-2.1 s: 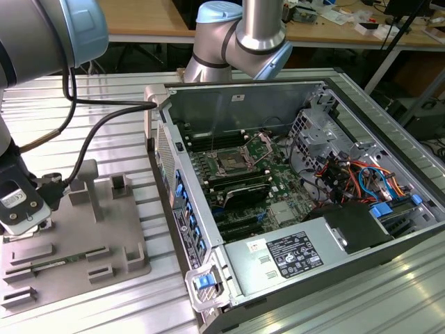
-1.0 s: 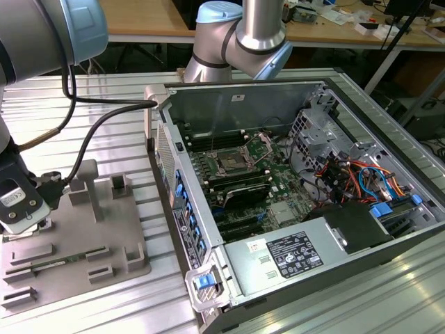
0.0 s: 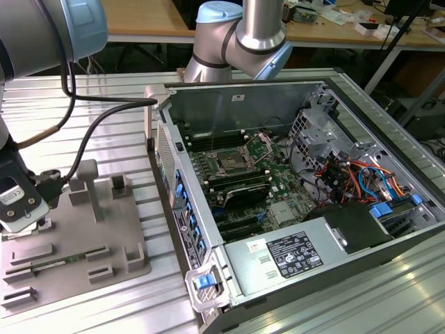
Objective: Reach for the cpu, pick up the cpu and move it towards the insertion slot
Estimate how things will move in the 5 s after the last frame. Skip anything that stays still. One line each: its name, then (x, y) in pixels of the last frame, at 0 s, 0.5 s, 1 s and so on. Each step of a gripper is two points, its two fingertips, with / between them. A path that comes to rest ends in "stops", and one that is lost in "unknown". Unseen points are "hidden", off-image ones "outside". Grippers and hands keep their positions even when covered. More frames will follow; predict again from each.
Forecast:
silver CPU chip: (19, 225) (18, 224) (17, 223) (17, 222) (16, 222) (16, 221) (16, 221) (15, 220) (14, 218) (12, 216) (10, 214)
gripper: (41, 220)/(7, 227) (41, 219)/(6, 226) (40, 218)/(5, 225) (40, 217)/(5, 224) (39, 216)/(4, 223) (39, 216)/(4, 223) (39, 216)/(4, 223) (39, 216)/(4, 223) (37, 213)/(1, 220) (35, 210)/outside (34, 209)/outside

